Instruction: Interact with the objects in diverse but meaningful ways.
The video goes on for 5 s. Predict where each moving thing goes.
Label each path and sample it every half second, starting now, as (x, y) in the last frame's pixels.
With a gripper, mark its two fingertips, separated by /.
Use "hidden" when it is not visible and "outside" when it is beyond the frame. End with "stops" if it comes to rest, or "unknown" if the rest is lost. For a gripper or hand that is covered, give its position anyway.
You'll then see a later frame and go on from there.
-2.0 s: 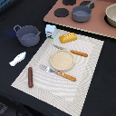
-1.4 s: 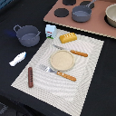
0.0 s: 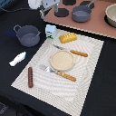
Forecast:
light blue milk carton: (51, 32) (51, 32) (51, 32) (51, 32) (51, 32) (52, 28) (54, 23) (55, 20) (50, 28) (45, 36) (42, 41)
gripper: (44, 16)/(56, 10) (44, 20)/(57, 18) (43, 22)/(57, 22) (43, 24)/(57, 24) (43, 27)/(57, 28) (47, 27)/(56, 28) (50, 21)/(59, 22) (51, 13)/(61, 14) (44, 22)/(55, 23) (39, 31)/(50, 32) (37, 37)/(47, 36)

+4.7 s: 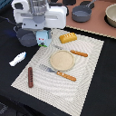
light blue milk carton: (43, 39) (41, 43) (40, 47) (39, 50) (39, 51) stops
gripper: (38, 33)/(49, 34) (36, 40)/(46, 37) (34, 44)/(43, 41) (33, 49)/(43, 45) (32, 51)/(43, 47) (33, 48)/(48, 41) (28, 51)/(43, 43) (22, 63)/(39, 55) (21, 69)/(38, 62) (20, 73)/(36, 66) (14, 78)/(31, 71)

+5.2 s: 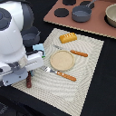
brown toy sausage: (29, 78) (30, 77) (32, 77) (39, 74) (49, 68) (58, 62) (64, 58) (64, 58) (64, 58) (64, 59) (63, 59)
gripper: (13, 79)/(30, 73) (17, 79)/(34, 74) (29, 77)/(34, 76) (34, 78)/(38, 77) (42, 73)/(45, 72) (56, 61)/(60, 60) (63, 56)/(66, 55) (63, 57)/(66, 56) (63, 57)/(66, 57) (62, 58)/(67, 56) (66, 52)/(82, 47)

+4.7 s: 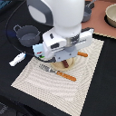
yellow toy bread loaf: hidden hidden (68, 38) (68, 38) (68, 38) (68, 38) (68, 38) (69, 37) (69, 37) (70, 35) (73, 32)
gripper: (63, 58)/(72, 55) (71, 44)/(87, 37) (78, 35)/(89, 25) (78, 36)/(81, 24) (77, 35)/(73, 24) (76, 33)/(70, 23) (77, 36)/(70, 27) (75, 40)/(69, 31) (76, 37)/(71, 32) (77, 36)/(72, 31) (84, 30)/(79, 25)

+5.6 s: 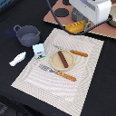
yellow toy bread loaf: (77, 27) (68, 38) (57, 51) (46, 66) (41, 75) hidden hidden (39, 83) stops
gripper: (86, 26)/(80, 21) (79, 36)/(73, 30) (66, 52)/(62, 43) (52, 69)/(50, 59) (45, 81)/(45, 70) (42, 85)/(42, 72) (42, 88)/(42, 70) (45, 72)/(44, 54) (46, 49)/(43, 34) (46, 29)/(42, 16) (43, 18)/(40, 7)

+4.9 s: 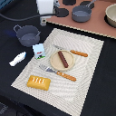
gripper: (44, 20)/(40, 9) (38, 17)/(38, 6) (33, 19)/(37, 9) (34, 19)/(38, 10) (34, 21)/(40, 13) (32, 23)/(39, 16) (32, 26)/(38, 18) (32, 29)/(39, 20) (32, 30)/(39, 22) (32, 30)/(39, 22) (33, 31)/(40, 23)

